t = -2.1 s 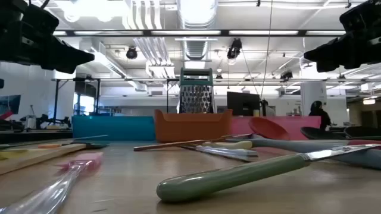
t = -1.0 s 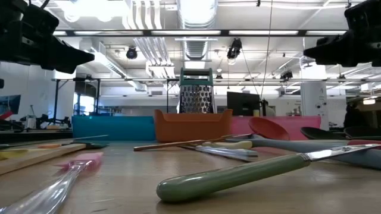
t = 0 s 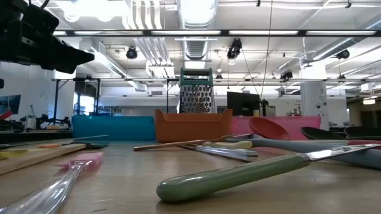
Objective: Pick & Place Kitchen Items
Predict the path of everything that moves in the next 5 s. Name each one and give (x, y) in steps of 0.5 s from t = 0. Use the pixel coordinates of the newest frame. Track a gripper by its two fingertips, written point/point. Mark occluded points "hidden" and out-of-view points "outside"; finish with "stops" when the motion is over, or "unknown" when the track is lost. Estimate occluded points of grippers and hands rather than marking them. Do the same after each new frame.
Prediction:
thin wooden utensil: (180, 143) (180, 143) (180, 143) (180, 143) (180, 143) (180, 143) (180, 143) (181, 143) (181, 131) (178, 111) (172, 106)
robot's right gripper: outside (217, 0)/(217, 1) (215, 53)/(212, 57) (212, 111)/(205, 114) (199, 131)/(194, 131) (201, 134)/(197, 134) (200, 142)/(197, 141) (204, 150)/(202, 149) (200, 140)/(199, 140) (182, 94)/(182, 94) (164, 70)/(163, 71)

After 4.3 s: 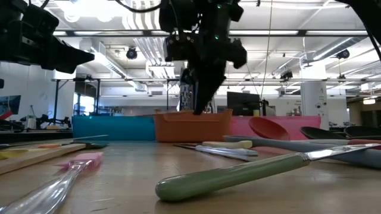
thin wooden utensil: (180, 113) (175, 108) (169, 102) (172, 109) (177, 117) stops
robot's right gripper: (195, 110)/(195, 110) (169, 77)/(169, 77) (170, 83)/(170, 83) (180, 114)/(179, 114) (187, 125)/(187, 125) (188, 123)/(184, 122) (192, 92)/(190, 92) (229, 29)/(229, 33) (278, 28)/(278, 29) (350, 78)/(354, 79) (368, 124)/outside

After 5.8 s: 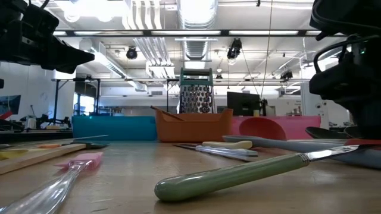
black serving spoon: (344, 136) (333, 129) (321, 63) (297, 24) (292, 36) (292, 61) (291, 83) (290, 104) (293, 114) (294, 118) (293, 119)
robot's right gripper: (374, 156)/outside (348, 137)/(355, 138) (292, 62)/(296, 65) (272, 12)/(274, 13) (280, 34)/(281, 35) (276, 69)/(277, 69) (276, 96)/(277, 96) (272, 116)/(273, 117) (276, 127)/(277, 127) (274, 130)/(276, 131) (271, 118)/(275, 120)

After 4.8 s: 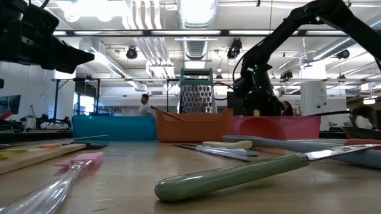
robot's left gripper: (93, 63)/(93, 63) (93, 63)/(93, 63) (93, 63)/(93, 63) (93, 63)/(93, 63) (93, 63)/(93, 63) (93, 63)/(92, 63) (93, 63)/(93, 63) (93, 63)/(93, 63) (96, 31)/(96, 30) outside outside
robot's right gripper: (272, 126)/(276, 128) (269, 96)/(273, 98) (271, 53)/(275, 56) (264, 8)/(266, 14) outside/(272, 1) (291, 3)/(291, 3) (329, 4)/(329, 4) outside stops

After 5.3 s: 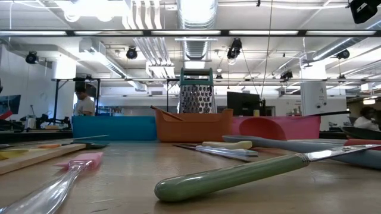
pink brush with clear handle: (57, 185) (57, 185) (57, 185) (57, 185) (57, 185) (57, 185) (57, 185) (58, 185) (77, 175) (121, 148) (141, 141)
robot's left gripper: outside outside outside outside (129, 46)/(127, 46) (117, 37)/(102, 33) (123, 83)/(82, 75) (110, 136)/(67, 132) (109, 164)/(62, 163) (91, 186)/(79, 188) (99, 148)/(98, 148)

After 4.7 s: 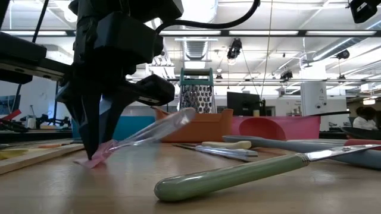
pink brush with clear handle: (138, 137) (145, 145) (155, 138) (166, 105) (170, 71) (142, 86) (125, 109) hidden hidden hidden hidden
robot's left gripper: (87, 181)/(84, 181) (105, 138)/(104, 138) (105, 127)/(104, 127) (118, 114)/(118, 114) (139, 70)/(139, 70) (121, 80)/(121, 80) (105, 107)/(105, 107) (104, 124)/(104, 124) (104, 128)/(104, 129) (101, 116)/(102, 117) (106, 88)/(108, 88)

